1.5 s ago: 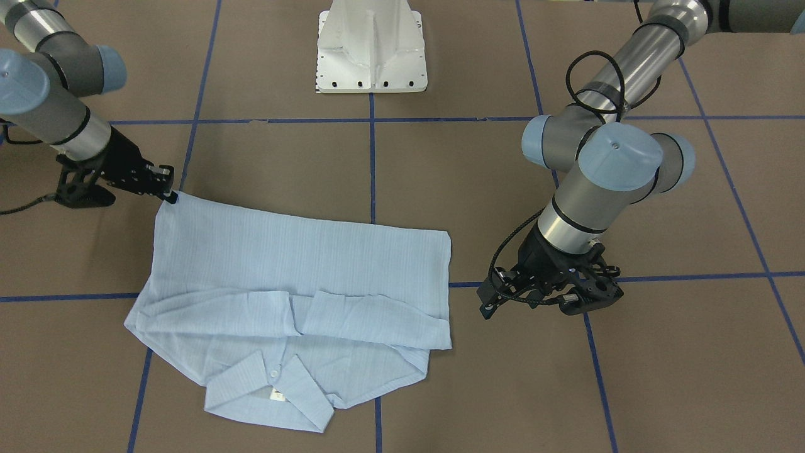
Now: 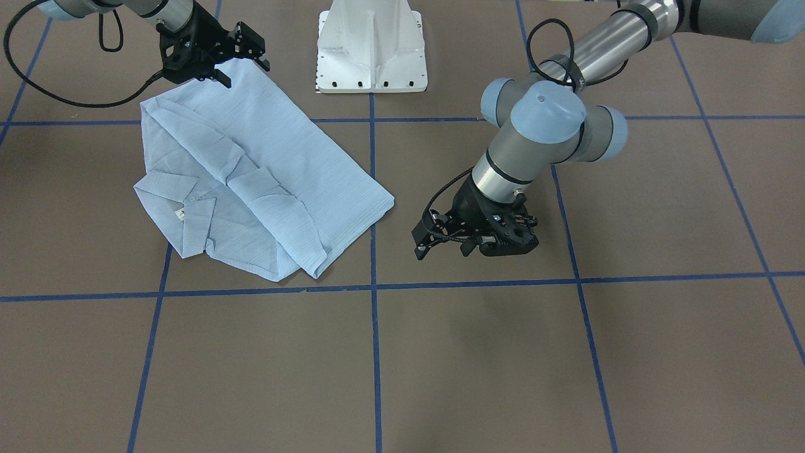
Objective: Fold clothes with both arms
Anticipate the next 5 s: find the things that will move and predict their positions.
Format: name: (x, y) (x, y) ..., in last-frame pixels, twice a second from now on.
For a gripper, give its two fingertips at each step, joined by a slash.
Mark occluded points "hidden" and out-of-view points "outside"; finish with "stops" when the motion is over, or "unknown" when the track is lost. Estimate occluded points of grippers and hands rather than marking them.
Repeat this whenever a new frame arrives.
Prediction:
light blue shirt: (250, 179) (250, 179) (250, 179) (250, 179) (250, 179) (250, 179) (261, 185) (277, 196) (293, 206) (313, 225) (334, 251)
robot's left gripper: (462, 256)/(420, 258) (410, 209)/(373, 214) (395, 191)/(363, 197) (392, 191)/(366, 197) (390, 192)/(368, 197) (388, 193)/(368, 197) (382, 193)/(369, 196) (374, 197)/(374, 197) (403, 233)/(403, 233) (448, 291)/(448, 291) (452, 352)/(452, 352)
robot's right gripper: (267, 69)/(232, 85) (235, 103)/(197, 119) (222, 109)/(184, 124) (221, 109)/(182, 124) (220, 109)/(182, 124) (220, 110)/(181, 125) (219, 111)/(180, 126) (216, 116)/(177, 129) (212, 121)/(173, 134) stops

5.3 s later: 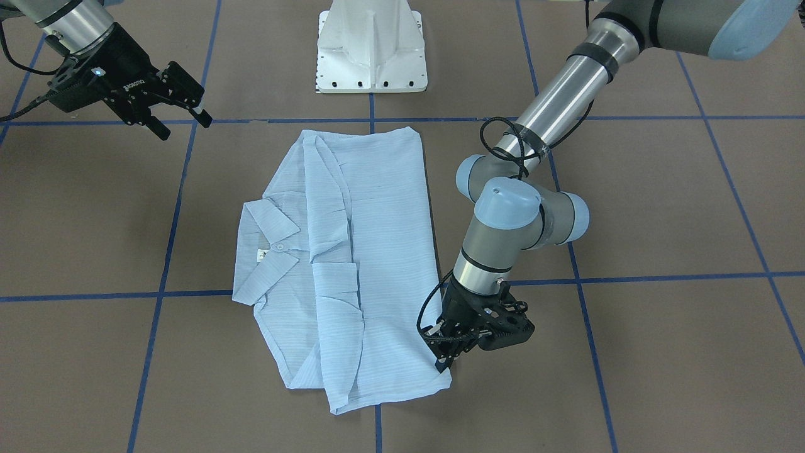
robot's left gripper: (442, 370)/(441, 370) (455, 371)/(432, 376) (508, 351)/(464, 356) (524, 278)/(480, 279) (515, 224)/(474, 220) (504, 213)/(464, 210) (498, 211)/(458, 208) (495, 211)/(455, 207) (490, 208)/(450, 205) (480, 203)/(441, 200) (476, 201)/(437, 197)
robot's right gripper: (210, 126)/(171, 138) (221, 132)/(182, 144) (241, 148)/(201, 159) (291, 154)/(247, 162) (335, 161)/(292, 167) (340, 163)/(300, 171) (339, 160)/(300, 169) (337, 158)/(299, 167) (334, 161)/(295, 169) (322, 170)/(283, 179) (305, 173)/(265, 181)

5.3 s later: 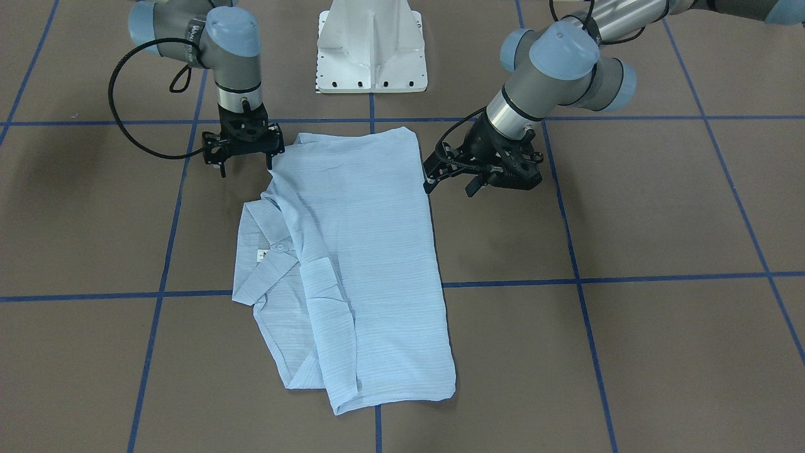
robot's left gripper: (466, 196)/(427, 192) (462, 194)/(423, 190) (464, 195)/(424, 191) (466, 198)/(427, 194) (467, 201)/(428, 197) (467, 202)/(428, 198) (464, 201)/(426, 197) (459, 199)/(420, 195) (458, 198)/(419, 193) (448, 181)/(410, 181) (424, 143)/(388, 147)
robot's right gripper: (269, 169)/(227, 176) (238, 174)/(193, 180) (291, 191)/(245, 201) (322, 217)/(278, 228) (313, 225)/(271, 237) (305, 226)/(263, 238) (291, 235)/(248, 246) (216, 269)/(164, 281) (230, 259)/(175, 276) (229, 203)/(178, 219) (235, 167)/(185, 179)

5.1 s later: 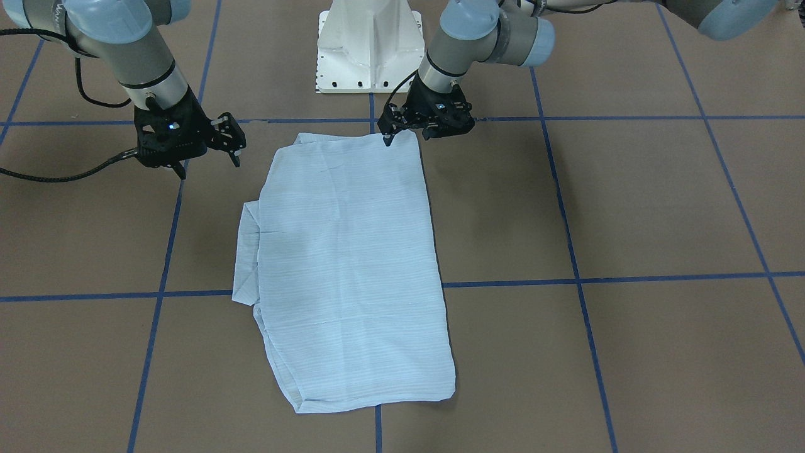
robot's left gripper: (423, 140)/(387, 145) (421, 131)/(389, 137) (420, 139)/(395, 145) (417, 142)/(397, 147) (404, 145)/(404, 145) stops
robot's right gripper: (237, 165)/(187, 176) (243, 159)/(194, 170) (242, 160)/(194, 171) (242, 160)/(193, 171) (252, 157)/(204, 167) (296, 145)/(253, 145) (316, 151)/(282, 136) (319, 158)/(290, 139) (321, 153)/(292, 134) (329, 154)/(300, 135) (326, 161)/(297, 141)

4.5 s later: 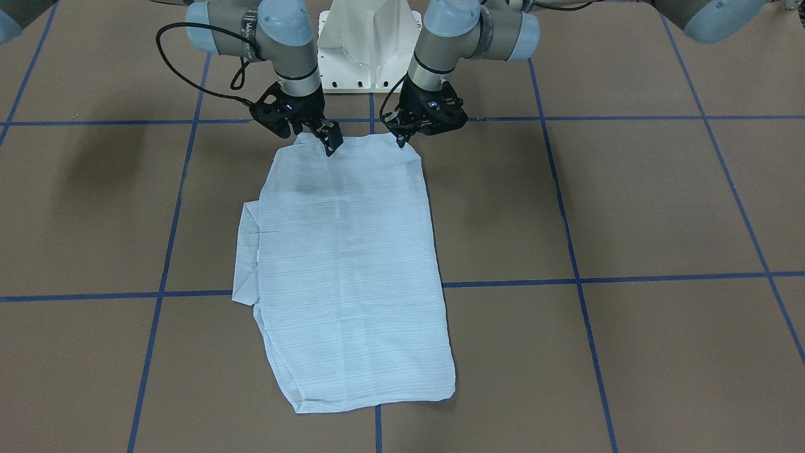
light blue shirt: (348, 273) (348, 273) (348, 273) (348, 273) (348, 273) (348, 273) (348, 273) (348, 273) (348, 273) (349, 251) (351, 211)
robot's left gripper: (401, 147)/(401, 147) (399, 146)/(399, 146) (399, 146)/(399, 146) (399, 146)/(399, 146) (399, 146)/(398, 146) (399, 146)/(398, 147) (399, 147)/(399, 147) (399, 147)/(399, 147) (399, 147)/(399, 147) (398, 144)/(398, 144) (403, 107)/(403, 107)
robot's right gripper: (329, 154)/(300, 135) (326, 161)/(297, 141) (324, 160)/(295, 140) (325, 155)/(296, 136) (325, 155)/(296, 135) (321, 157)/(299, 142) (318, 157)/(300, 145) (318, 155)/(302, 144) (310, 147)/(309, 147) (314, 137)/(313, 137) (325, 102)/(324, 102)

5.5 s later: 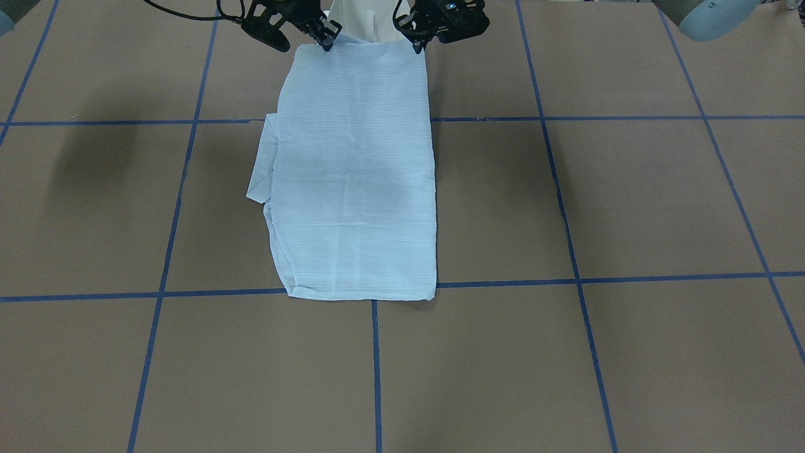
light blue shirt: (352, 172) (351, 182) (351, 194) (352, 211) (352, 222) stops
robot's left gripper: (418, 54)/(417, 54) (415, 51)/(415, 51) (419, 113)/(419, 113) (425, 178)/(425, 178) (425, 215)/(424, 215) (425, 245)/(425, 245) (426, 249)/(425, 249) (446, 258)/(426, 264) (515, 270)/(474, 279) (628, 266)/(583, 269) (785, 250)/(730, 244)
robot's right gripper: (328, 49)/(328, 49) (325, 71)/(324, 70) (318, 127)/(317, 127) (319, 177)/(318, 177) (323, 211)/(322, 210) (326, 233)/(325, 233) (327, 244)/(327, 243) (329, 254)/(310, 247) (332, 251)/(288, 240) (214, 289)/(160, 287) (62, 285)/outside

